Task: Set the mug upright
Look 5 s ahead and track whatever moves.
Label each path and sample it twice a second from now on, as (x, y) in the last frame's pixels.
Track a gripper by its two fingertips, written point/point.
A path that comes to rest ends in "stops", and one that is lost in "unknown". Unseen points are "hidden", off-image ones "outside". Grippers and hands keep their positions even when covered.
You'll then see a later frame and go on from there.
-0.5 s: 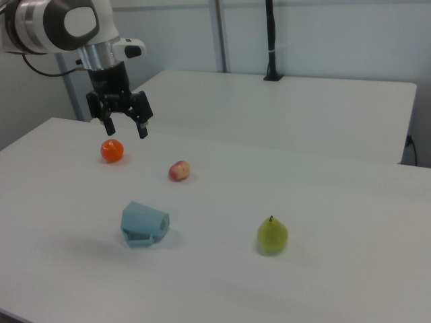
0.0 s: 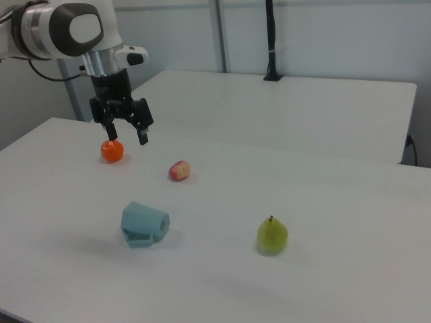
teal mug: (144, 223) (144, 223) (144, 223) (144, 223) (145, 223) (145, 222) (136, 206) (128, 197) (122, 198) stops
robot gripper: (113, 139)/(144, 144) (112, 164)/(138, 161) (111, 189)/(131, 178) (113, 209)/(128, 194) (130, 211)/(140, 202) (144, 211)/(149, 208) (139, 198)/(144, 195) (134, 192)/(139, 191) (130, 195)/(135, 196) (118, 187)/(141, 188) (107, 157)/(138, 159)

